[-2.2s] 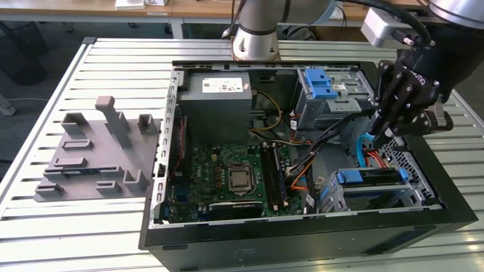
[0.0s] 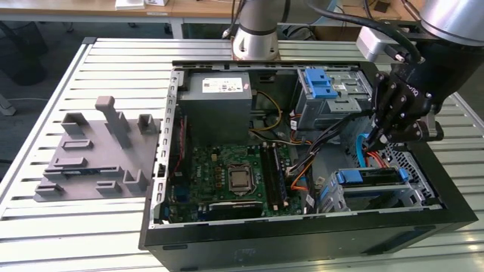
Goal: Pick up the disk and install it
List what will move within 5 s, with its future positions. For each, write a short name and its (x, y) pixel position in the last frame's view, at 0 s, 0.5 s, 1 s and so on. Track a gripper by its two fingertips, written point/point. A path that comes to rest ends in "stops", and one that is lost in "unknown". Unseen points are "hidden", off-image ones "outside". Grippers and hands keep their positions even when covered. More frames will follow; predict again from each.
gripper: (375, 143)/(376, 146) (377, 145)/(378, 148) (376, 149)/(378, 152) (374, 154)/(376, 157) (374, 154)/(376, 157) (374, 154)/(376, 158) (375, 158)/(377, 161) (376, 160)/(378, 164) (377, 163)/(378, 166) stops

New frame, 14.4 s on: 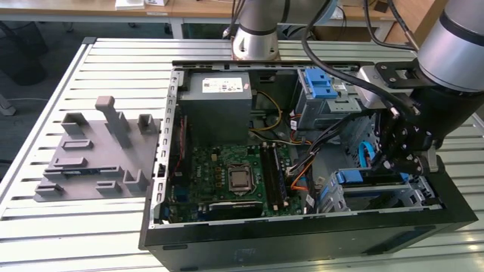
gripper: (381, 165)/(382, 168) (381, 166)/(382, 169) (380, 167)/(381, 170) (379, 167)/(381, 171) (379, 167)/(381, 171) (378, 166)/(382, 173) (377, 163)/(383, 175) (377, 159)/(386, 177) (380, 155)/(389, 174) (381, 155)/(389, 171) (384, 161)/(386, 165)

